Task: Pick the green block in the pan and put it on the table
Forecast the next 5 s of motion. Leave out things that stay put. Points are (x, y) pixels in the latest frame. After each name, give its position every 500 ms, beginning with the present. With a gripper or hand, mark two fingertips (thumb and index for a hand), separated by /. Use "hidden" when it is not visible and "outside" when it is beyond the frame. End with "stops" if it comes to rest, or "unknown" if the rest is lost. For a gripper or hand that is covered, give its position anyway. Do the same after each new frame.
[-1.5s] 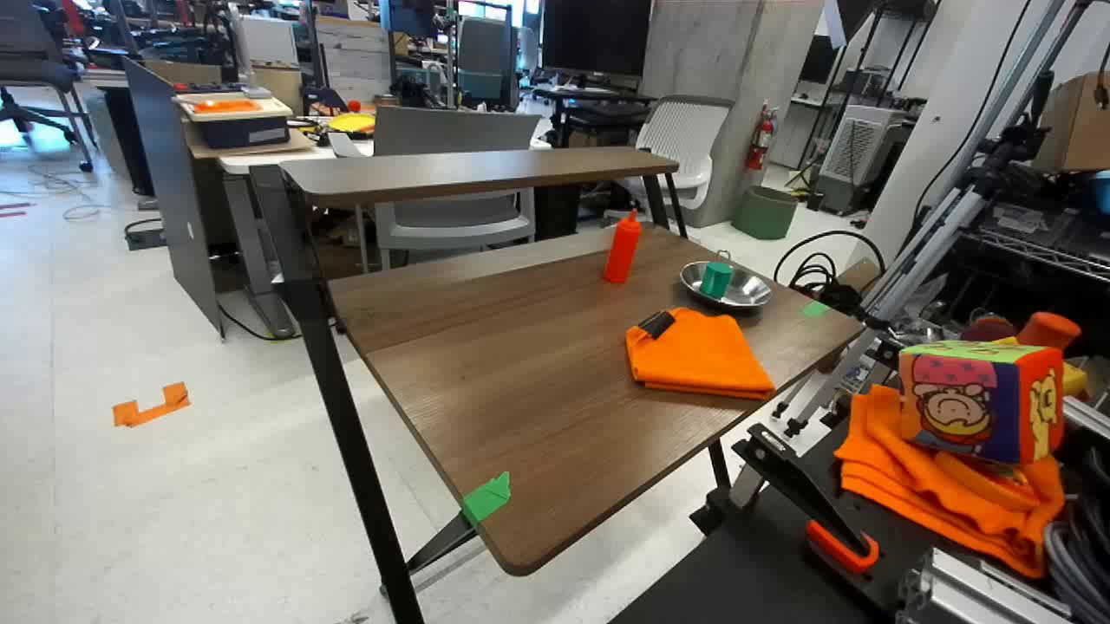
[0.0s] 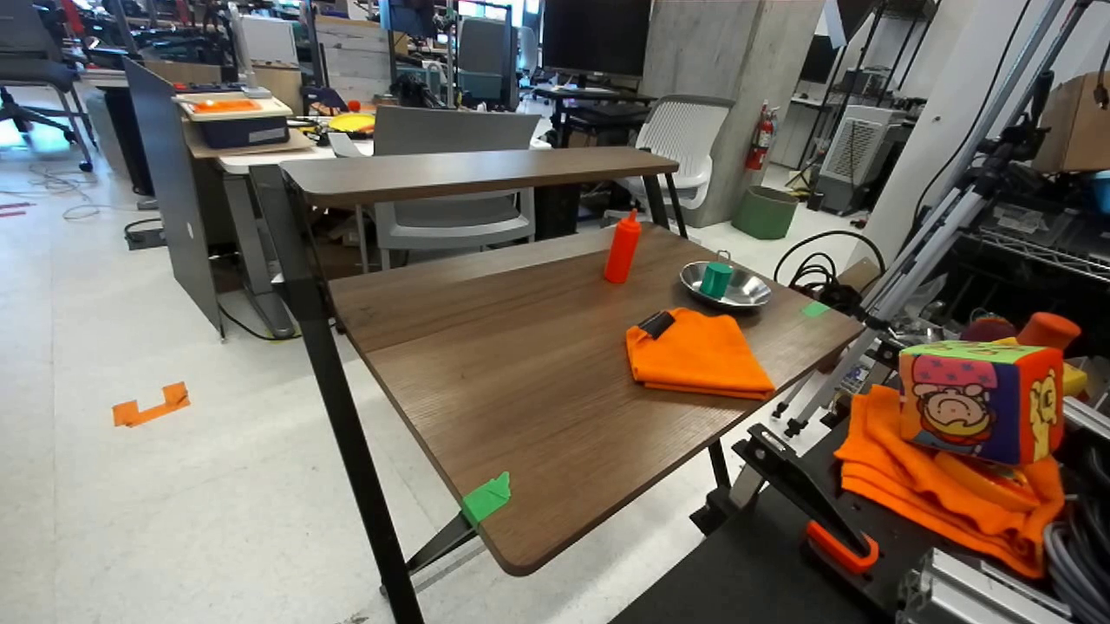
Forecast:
green block: (716, 279) (716, 279) (716, 279) (716, 279) (716, 279) (716, 279) (717, 259) (717, 213) (706, 216) (689, 242) (680, 248)
human hand: outside outside outside outside outside outside (1105, 288)/(1096, 298) (1076, 283)/(1060, 301) (1026, 312)/(1003, 324) (1056, 310)/(1011, 321) (1070, 279)/(1049, 303)
gripper: outside (878, 107)/(838, 107) (823, 179)/(785, 187) (770, 225)/(735, 236) (741, 254)/(707, 266) (727, 274)/(700, 284) (724, 277)/(708, 283) (723, 216)/(705, 220) (715, 221)/(696, 224) (699, 254)/(680, 257) (691, 233)/(658, 238)

